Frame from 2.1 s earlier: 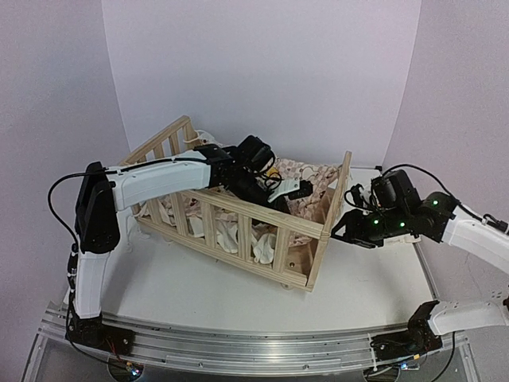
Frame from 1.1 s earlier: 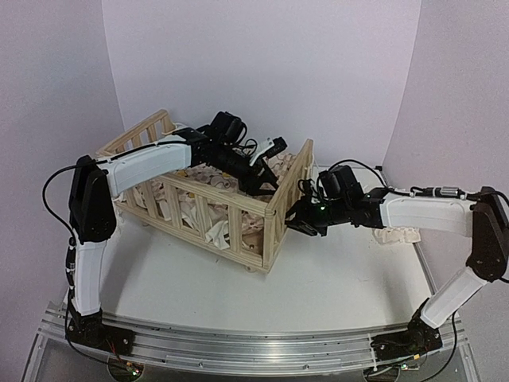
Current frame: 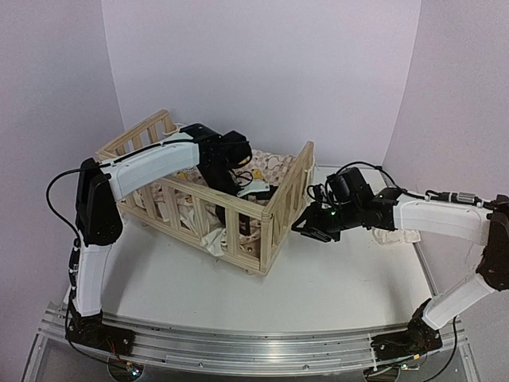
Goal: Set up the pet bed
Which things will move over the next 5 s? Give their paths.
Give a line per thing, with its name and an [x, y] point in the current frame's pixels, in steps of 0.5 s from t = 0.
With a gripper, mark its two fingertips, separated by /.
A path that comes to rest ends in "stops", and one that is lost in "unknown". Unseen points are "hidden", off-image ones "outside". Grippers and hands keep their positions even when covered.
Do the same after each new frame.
wooden slatted pet bed frame: [208, 197] [208, 197] [208, 196] [208, 196] [208, 196] [208, 196] [202, 198] [192, 202] stops
pink duck-print mattress with white ties: [211, 190] [211, 191] [210, 189] [211, 188] [212, 189] [212, 189] [206, 192] [198, 197] stops
robot's left gripper: [247, 223]/[248, 235] [247, 237]/[247, 238] [262, 210]/[262, 210] [262, 216]/[262, 217] [264, 171]/[269, 186] [216, 131]/[217, 153] [206, 189]/[195, 216] [215, 208]/[214, 213] [229, 202]/[229, 206] stops
robot's right gripper: [293, 228]/[301, 233] [293, 228]/[302, 232] [297, 223]/[305, 227] [292, 236]/[298, 236] [292, 239]/[296, 238] [261, 282]/[267, 274] [241, 267]/[249, 258] [266, 253]/[274, 244] [274, 253]/[281, 244] [273, 244]/[283, 234] [273, 236]/[275, 234]

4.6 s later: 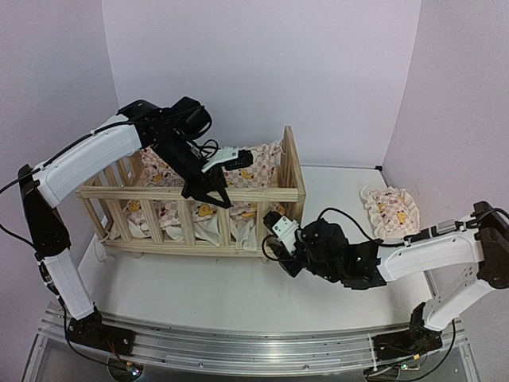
wooden slatted pet bed frame: [195, 200] [195, 199] [195, 198] [195, 197] [195, 197] [192, 208] [191, 222] [189, 209] [188, 203] stops
pink duck-print mattress with white ties: [200, 195] [200, 195] [201, 194] [201, 193] [201, 193] [201, 202] [200, 212] [197, 201] [196, 197] stops
robot's left gripper: [230, 202]/[229, 206] [230, 201]/[230, 205] [232, 199]/[232, 203] [233, 199]/[233, 203] [233, 198]/[233, 202] [210, 212]/[208, 217] [183, 233]/[179, 240] [192, 208]/[186, 219] [214, 176]/[204, 206] [250, 267]/[242, 286] [235, 260]/[234, 277]
robot's right gripper: [271, 245]/[281, 234] [273, 236]/[274, 235] [293, 225]/[293, 225] [300, 231]/[300, 230] [300, 263]/[306, 257] [317, 244]/[322, 240] [279, 253]/[283, 248] [271, 259]/[275, 253] [279, 253]/[284, 247] [283, 249]/[288, 244] [290, 248]/[295, 243]

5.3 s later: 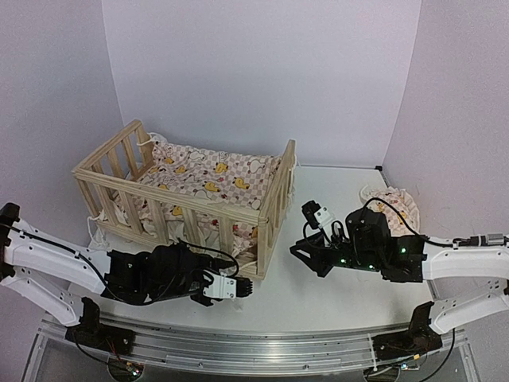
wooden slatted pet bed frame: [188, 203] [188, 201] [188, 201] [187, 199] [184, 194] [181, 190] [181, 188] [181, 187] stops
pink duck-print mattress with white ties: [196, 197] [196, 196] [196, 195] [196, 194] [193, 190] [191, 186] [190, 185] stops
robot's left gripper: [234, 264]/[234, 282] [238, 257]/[238, 272] [243, 261]/[242, 272] [245, 255]/[245, 255] [256, 236]/[256, 236] [251, 216]/[251, 216] [253, 211]/[253, 212] [249, 207]/[256, 215] [248, 224]/[257, 243] [228, 265]/[237, 277] [239, 280]/[250, 302]
robot's right gripper: [292, 250]/[297, 245] [293, 251]/[298, 246] [292, 251]/[297, 247] [289, 254]/[293, 250] [277, 238]/[280, 235] [268, 227]/[271, 224] [259, 221]/[265, 214] [266, 219]/[267, 218] [303, 240]/[303, 240] [290, 263]/[291, 263] [259, 268]/[259, 268]

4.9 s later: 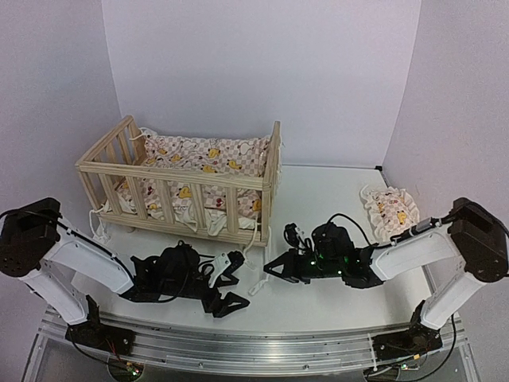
robot's left gripper: [237, 281]/[248, 302] [241, 278]/[246, 285] [239, 259]/[239, 259] [229, 247]/[229, 247] [230, 248]/[230, 249] [238, 261]/[238, 261] [236, 264]/[244, 280] [244, 251]/[256, 257] [254, 253]/[258, 254] [253, 251]/[253, 251] [247, 244]/[247, 244]
robot's right gripper: [266, 269]/[266, 269] [250, 266]/[251, 266] [249, 273]/[264, 274] [244, 275]/[261, 265] [250, 268]/[251, 268] [253, 277]/[253, 277] [257, 294]/[257, 294] [258, 295]/[258, 295] [258, 295]/[258, 295] [266, 265]/[266, 265] [259, 233]/[259, 233]

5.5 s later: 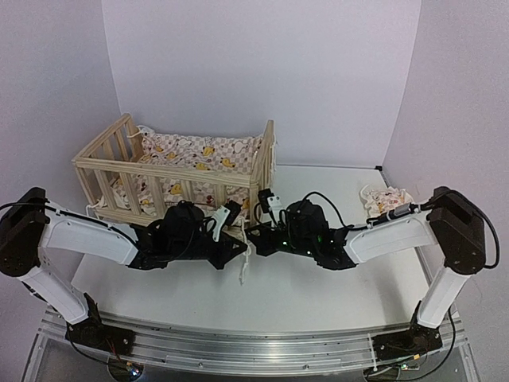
wooden slatted pet bed frame: [177, 180] [175, 180] [173, 179] [172, 179] [172, 179] [170, 178] [168, 177] stops
pink duck-print mattress with white ties: [185, 178] [184, 178] [182, 178] [181, 177] [181, 177] [179, 176] [175, 175] stops
robot's left gripper: [244, 247]/[245, 247] [230, 244]/[237, 260] [211, 238]/[214, 244] [221, 233]/[226, 242] [229, 234]/[230, 236] [228, 237]/[228, 237] [229, 239]/[230, 239] [227, 239]/[227, 239] [226, 243]/[227, 245] [220, 243]/[226, 257] [205, 227]/[209, 246]
robot's right gripper: [245, 233]/[245, 233] [240, 235]/[240, 235] [237, 235]/[237, 235] [236, 235]/[237, 235] [236, 235]/[236, 235] [237, 234]/[237, 234] [223, 235]/[223, 235] [218, 245]/[218, 245] [215, 250]/[215, 250] stops

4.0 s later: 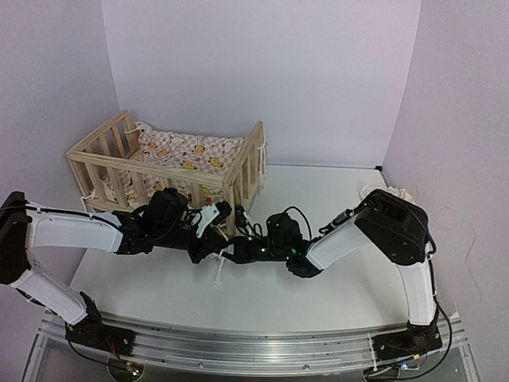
robot's left gripper: [226, 243]/[227, 245] [220, 243]/[226, 257] [205, 227]/[209, 246] [203, 246]/[206, 268] [211, 250]/[211, 259] [212, 254]/[212, 254] [210, 252]/[210, 253] [210, 252]/[210, 252] [199, 242]/[199, 242] [187, 244]/[187, 244] [187, 250]/[187, 250]
robot's right gripper: [215, 250]/[215, 250] [214, 251]/[214, 251] [213, 251]/[213, 251] [212, 251]/[213, 251] [212, 251]/[213, 251] [216, 254]/[217, 254] [230, 262]/[242, 261] [212, 268]/[223, 266] [255, 237]/[255, 236] [274, 212]/[275, 212] [278, 236]/[278, 236]

